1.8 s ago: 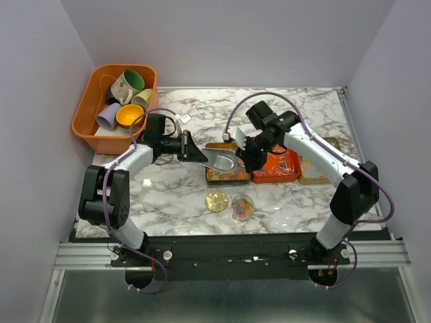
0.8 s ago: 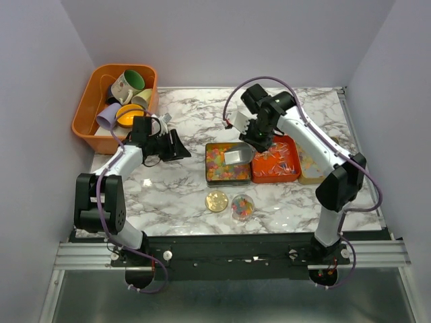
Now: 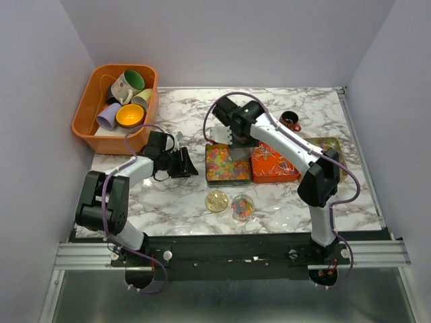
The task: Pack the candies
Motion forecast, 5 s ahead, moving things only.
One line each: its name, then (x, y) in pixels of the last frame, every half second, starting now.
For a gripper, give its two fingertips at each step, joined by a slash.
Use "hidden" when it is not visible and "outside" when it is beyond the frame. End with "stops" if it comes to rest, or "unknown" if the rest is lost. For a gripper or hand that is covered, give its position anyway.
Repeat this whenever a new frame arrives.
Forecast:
metal scoop: (240, 151) (228, 159) (229, 169) (228, 172) (227, 173) (228, 174) (226, 174) (231, 165) (237, 154) (238, 145) (236, 139)
robot's left gripper: (190, 175)/(197, 173) (200, 181)/(205, 180) (203, 182)/(208, 181) (204, 181)/(208, 179) (201, 172)/(205, 170) (201, 172)/(205, 170) (200, 172)/(204, 170) (200, 172)/(204, 170) (200, 172)/(204, 170) (198, 174)/(202, 172) (194, 172)/(198, 170)
robot's right gripper: (257, 144)/(256, 139) (248, 150)/(247, 146) (253, 157)/(252, 153) (251, 159)/(250, 155) (253, 167)/(252, 163) (251, 169)/(251, 163) (253, 171)/(252, 167) (255, 162)/(255, 160) (266, 144)/(264, 142) (261, 121)/(260, 118) (263, 124)/(261, 122)

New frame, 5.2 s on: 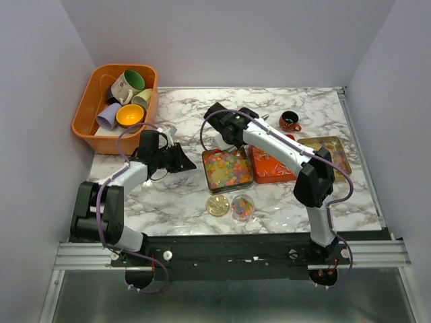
metal scoop: (236, 137) (224, 142) (223, 153) (234, 159) (240, 164) (237, 162) (231, 160) (225, 164) (222, 165) stops
robot's left gripper: (194, 167)/(196, 166) (203, 154)/(203, 154) (208, 156)/(208, 156) (193, 157)/(193, 157) (191, 169)/(191, 169) (195, 171)/(195, 171) (204, 172)/(204, 172) (205, 172)/(205, 172) (201, 176)/(201, 176) (197, 179)/(197, 179) (195, 171)/(195, 171)
robot's right gripper: (259, 124)/(257, 121) (242, 143)/(241, 140) (234, 148)/(233, 145) (250, 156)/(250, 153) (256, 163)/(257, 160) (253, 160)/(253, 157) (247, 158)/(247, 155) (244, 166)/(245, 164) (241, 168)/(242, 166) (239, 174)/(240, 172) (237, 173)/(239, 171)

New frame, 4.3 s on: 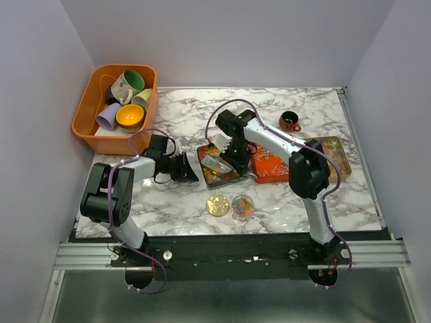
metal scoop: (221, 165) (220, 164) (226, 166) (222, 164) (217, 160) (217, 160) (217, 161) (221, 160) (228, 154) (244, 173) (257, 190)
robot's left gripper: (198, 179)/(198, 179) (196, 174)/(196, 174) (191, 170)/(191, 170) (184, 164)/(184, 164) (179, 169)/(184, 169) (174, 170)/(180, 169) (172, 170)/(177, 169) (171, 171)/(176, 170) (171, 169)/(176, 168) (171, 165)/(176, 164) (169, 166)/(175, 165)
robot's right gripper: (241, 175)/(242, 173) (237, 174)/(238, 172) (242, 170)/(243, 168) (246, 172)/(246, 172) (235, 169)/(239, 161) (237, 171)/(239, 164) (237, 171)/(238, 169) (240, 169)/(241, 166) (248, 160)/(249, 157) (277, 179)/(276, 175) (290, 184)/(288, 180)

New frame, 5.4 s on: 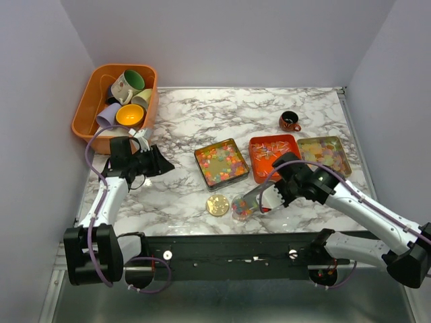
metal scoop: (256, 197) (258, 195) (259, 190) (254, 165) (263, 116) (290, 108) (312, 104) (310, 134) (293, 199) (296, 205) (300, 208)
robot's left gripper: (168, 167)/(174, 166) (168, 166)/(173, 165) (168, 164)/(173, 163) (168, 163)/(173, 162) (168, 161)/(173, 160) (164, 153)/(170, 152) (169, 150)/(174, 149) (174, 145)/(180, 145) (173, 151)/(180, 150) (171, 152)/(182, 153) (168, 155)/(184, 155)
robot's right gripper: (289, 183)/(287, 180) (288, 181)/(286, 177) (290, 179)/(287, 175) (289, 177)/(286, 173) (285, 132)/(287, 128) (317, 109)/(320, 109) (316, 118)/(320, 118) (324, 149)/(327, 146) (321, 202)/(320, 198) (322, 209)/(318, 199) (287, 163)/(289, 137)

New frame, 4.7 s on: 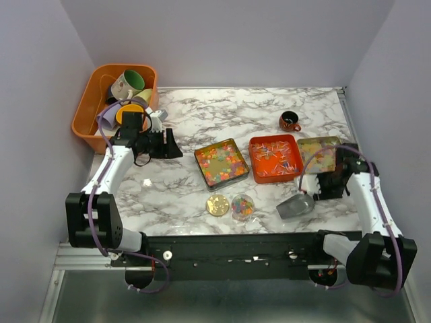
gold jar lid: (218, 205) (218, 205) (218, 205) (218, 205) (218, 205) (212, 196) (235, 196) (248, 200) (246, 198) stops
robot's left gripper: (172, 154)/(182, 154) (164, 156)/(180, 154) (143, 149)/(160, 144) (138, 154)/(155, 148) (137, 157)/(153, 150) (139, 156)/(154, 148) (162, 162)/(178, 160) stops
robot's right gripper: (325, 194)/(322, 182) (258, 179)/(254, 154) (223, 208)/(209, 189) (222, 215)/(209, 199) (223, 215)/(210, 198) (219, 210)/(208, 194) (247, 200)/(237, 181) (257, 210)/(246, 193) (252, 208)/(242, 191) stops

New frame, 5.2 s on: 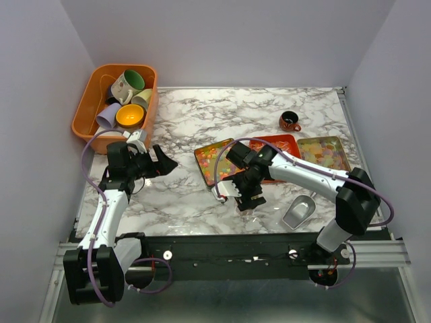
robot's left gripper: (161, 165)/(176, 163) (161, 166)/(176, 163) (161, 166)/(176, 164) (162, 166)/(177, 164) (162, 165)/(177, 163) (162, 165)/(177, 163) (163, 166)/(178, 164) (175, 172)/(189, 173) (206, 186)/(216, 200) (213, 196)/(224, 213) (229, 195)/(239, 212)
robot's right gripper: (251, 207)/(240, 189) (253, 209)/(243, 192) (253, 210)/(243, 191) (250, 206)/(241, 184) (255, 211)/(248, 191) (252, 210)/(246, 194) (252, 209)/(247, 195) (250, 209)/(246, 196) (253, 186)/(251, 166) (269, 152)/(286, 136) (275, 174)/(284, 158)

